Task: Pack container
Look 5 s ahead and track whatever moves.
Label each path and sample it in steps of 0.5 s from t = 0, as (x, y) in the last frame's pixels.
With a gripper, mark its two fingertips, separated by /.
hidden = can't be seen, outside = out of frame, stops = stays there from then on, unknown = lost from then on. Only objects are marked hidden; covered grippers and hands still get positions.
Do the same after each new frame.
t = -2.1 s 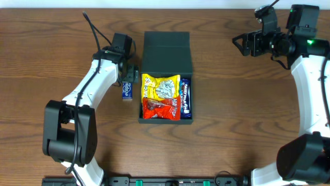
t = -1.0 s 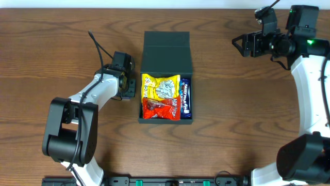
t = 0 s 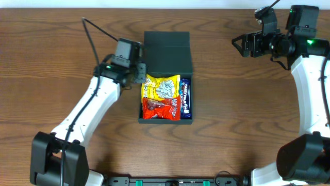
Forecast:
dark green box with hinged lid: (166, 78) (166, 78) (166, 78) (166, 78) (166, 78) (166, 78) (166, 78) (166, 78) (166, 78) (166, 76) (165, 70)
left gripper: (144, 79)/(135, 77) (157, 82)/(148, 80) (170, 84)/(162, 83) (147, 69)/(142, 68) (123, 56)/(120, 56) (128, 51)/(125, 51) (133, 46)/(131, 48) (136, 55)/(134, 57) (141, 57)/(140, 59) (140, 51)/(138, 54) (136, 36)/(136, 39)
right gripper: (232, 41)/(232, 43) (231, 42)/(231, 44) (230, 43)/(230, 45) (219, 46)/(220, 48) (208, 52)/(209, 55) (204, 57)/(205, 59) (197, 63)/(197, 65) (194, 65)/(195, 67) (192, 63)/(192, 65) (190, 57)/(191, 60) (189, 56)/(189, 58)

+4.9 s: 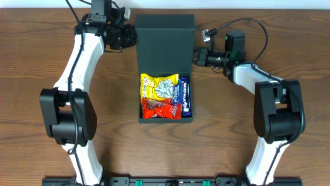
dark green box with hinged lid: (166, 69) (165, 74) (165, 97) (166, 102) (166, 101) (166, 101) (166, 100) stops
left gripper: (137, 36)/(137, 39) (133, 36)/(132, 39) (131, 39)/(130, 42) (132, 53)/(131, 55) (145, 76)/(142, 78) (155, 93)/(152, 95) (158, 97)/(156, 99) (162, 101)/(159, 103) (153, 101)/(147, 109) (147, 107)/(136, 118) (144, 127)/(130, 131)
right gripper: (190, 56)/(190, 58) (186, 57)/(186, 59) (182, 61)/(182, 63) (185, 59)/(185, 60) (201, 68)/(201, 70) (207, 85)/(208, 87) (195, 105)/(194, 107) (183, 125)/(181, 127) (184, 121)/(183, 123) (187, 123)/(190, 123) (192, 134)/(204, 130)

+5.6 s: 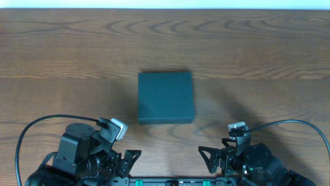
left gripper: (141, 151)/(122, 146) (139, 147)/(118, 141) (127, 127)/(101, 121) (120, 113)/(92, 111) (119, 111)/(92, 109) stops
right gripper: (199, 148)/(222, 139) (199, 148)/(222, 139) (199, 148)/(222, 139) (199, 148)/(222, 139) (199, 148)/(222, 139) (199, 147)/(222, 139) (199, 145)/(222, 137) (199, 142)/(223, 135) stops

